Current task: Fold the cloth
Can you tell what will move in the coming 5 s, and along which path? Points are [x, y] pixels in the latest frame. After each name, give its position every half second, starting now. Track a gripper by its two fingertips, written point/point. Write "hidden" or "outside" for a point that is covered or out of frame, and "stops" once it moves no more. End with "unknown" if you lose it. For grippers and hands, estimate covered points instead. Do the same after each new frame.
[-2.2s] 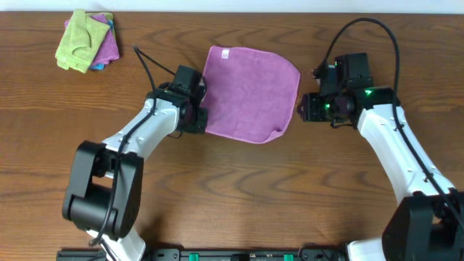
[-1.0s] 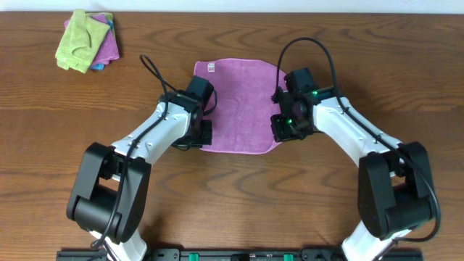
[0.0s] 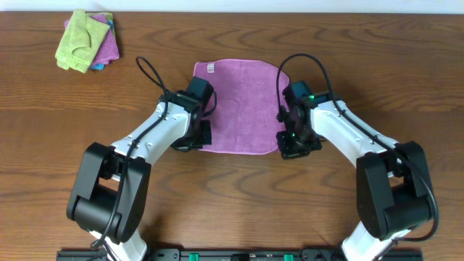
purple cloth with white tag: [241, 107] [239, 109] [239, 109] [239, 109] [236, 113] [236, 114] [236, 114] [236, 114] [236, 114] [239, 104] [239, 94]
robot's left gripper: [195, 145]/[196, 145] [198, 150]/[198, 150] [198, 149]/[199, 149] [198, 149]/[199, 149] [192, 154]/[192, 154] [193, 155]/[194, 154] [195, 152]/[195, 152] [195, 152]/[195, 151] [195, 150]/[196, 150] [203, 110]/[203, 110] [196, 92]/[196, 92]
robot's right gripper: [289, 157]/[289, 157] [287, 144]/[287, 144] [275, 141]/[275, 141] [279, 158]/[279, 158] [285, 165]/[285, 165] [281, 163]/[297, 164] [278, 150]/[289, 153] [278, 155]/[287, 157] [281, 155]/[281, 155] [282, 117]/[282, 117] [283, 98]/[283, 98]

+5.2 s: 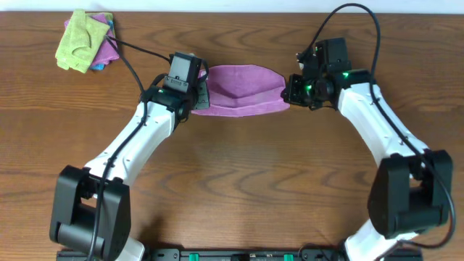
purple cloth with white tag: [239, 91] [238, 89] [237, 87] [237, 85] [237, 78] [237, 82] stops
robot's left gripper: [194, 93]/[195, 93] [192, 83]/[193, 83] [191, 71]/[192, 71] [194, 81]/[194, 81] [193, 55]/[194, 55] [195, 74]/[196, 74] [194, 85]/[195, 85] [185, 75]/[202, 72] [197, 68]/[197, 68] [202, 75]/[202, 75] [202, 71]/[203, 71]
robot's right gripper: [282, 95]/[282, 95] [280, 80]/[280, 80] [277, 75]/[277, 75] [280, 85]/[280, 85] [281, 61]/[281, 61] [281, 80]/[281, 80] [277, 84]/[284, 86] [282, 77]/[296, 83] [285, 70]/[297, 75] [284, 71]/[284, 71] [276, 76]/[276, 76]

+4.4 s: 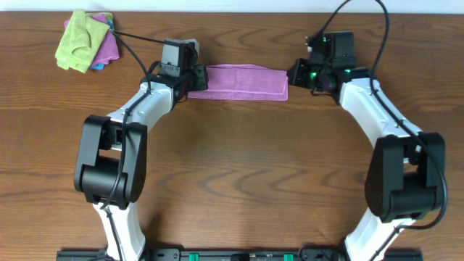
purple cloth with white tag: [237, 83] [237, 83] [237, 85] [236, 91] [236, 96] [236, 96] [236, 96] [235, 96] [238, 95] [241, 95] [242, 95]
robot's left gripper: [202, 75]/[203, 74] [202, 70]/[202, 70] [201, 81]/[201, 81] [198, 95]/[198, 95] [198, 96]/[198, 96] [198, 96]/[198, 96] [198, 96]/[199, 96] [199, 96]/[199, 96] [199, 96]/[199, 96] [214, 99]/[215, 99] [229, 99]/[229, 99]
robot's right gripper: [287, 73]/[287, 73] [276, 76]/[276, 76] [275, 87]/[275, 87] [276, 99]/[276, 99] [275, 101]/[278, 101] [299, 77]/[316, 81] [281, 97]/[292, 105] [267, 96]/[277, 101] [275, 100]/[275, 100] [260, 83]/[260, 83] [263, 90]/[263, 90]

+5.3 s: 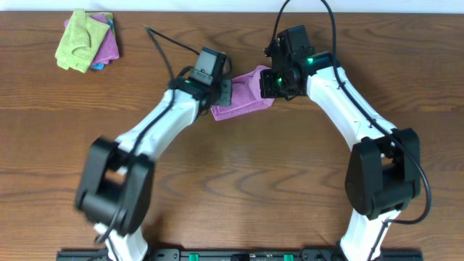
robot's left gripper: [221, 91]/[221, 91] [196, 93]/[197, 93] [181, 107]/[182, 107] [177, 107]/[177, 107] [163, 104]/[191, 107] [200, 105]/[231, 106] [196, 100]/[220, 93] [201, 111]/[224, 103] [206, 110]/[227, 101] [210, 110]/[231, 101] [212, 111]/[233, 102]
robot's right gripper: [263, 90]/[263, 90] [244, 94]/[244, 94] [229, 102]/[237, 100] [204, 114]/[214, 109] [228, 93]/[244, 88] [258, 86]/[275, 83] [266, 84]/[283, 80] [266, 88]/[282, 85] [263, 91]/[278, 90] [263, 99]/[263, 99] [254, 100]/[261, 100]

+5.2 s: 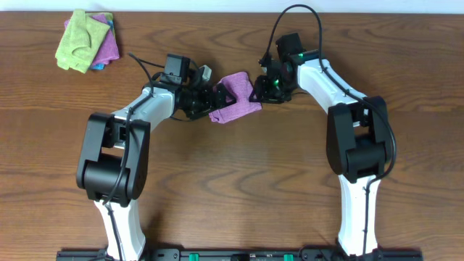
purple cloth with white tag: [235, 98] [235, 98] [170, 36] [93, 6] [73, 12] [79, 24] [80, 32] [81, 36] stops
robot's left gripper: [213, 111]/[234, 102] [222, 111]/[222, 111] [198, 55]/[199, 55] [67, 4]/[67, 4] [70, 14]/[70, 14] [80, 33]/[80, 29] [70, 51]/[74, 25] [47, 56]/[50, 30] [38, 56]/[43, 30] outside/[32, 43] [63, 125]/[116, 115]
robot's right gripper: [251, 100]/[259, 101] [249, 96]/[258, 97] [274, 67]/[282, 67] [275, 71]/[283, 72] [276, 75]/[283, 76] [271, 78]/[278, 79] [270, 80]/[278, 81] [267, 81]/[275, 81] [265, 83]/[284, 84] [294, 60]/[335, 53] [327, 110]/[375, 98]

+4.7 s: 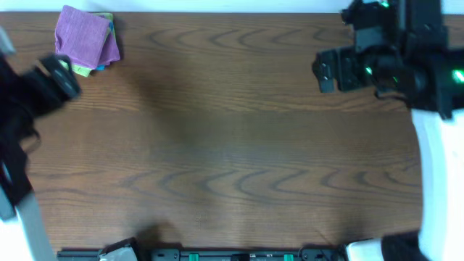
robot's left gripper: [18, 78]/[64, 59] [99, 147]/[145, 141] [106, 141]/[150, 134] [105, 149]/[149, 142] [56, 151]/[98, 130] [75, 156]/[112, 139] [90, 167]/[124, 153] [99, 166]/[134, 155] [105, 162]/[140, 154] stops
robot's right gripper: [312, 67]/[358, 57] [319, 151]/[361, 141] [318, 154]/[359, 147] [318, 155]/[359, 148] [318, 155]/[359, 148] [318, 155]/[359, 148] [318, 155]/[359, 148] [318, 155]/[359, 148] [318, 155]/[359, 148] [318, 155]/[360, 148] [335, 160]/[378, 157]

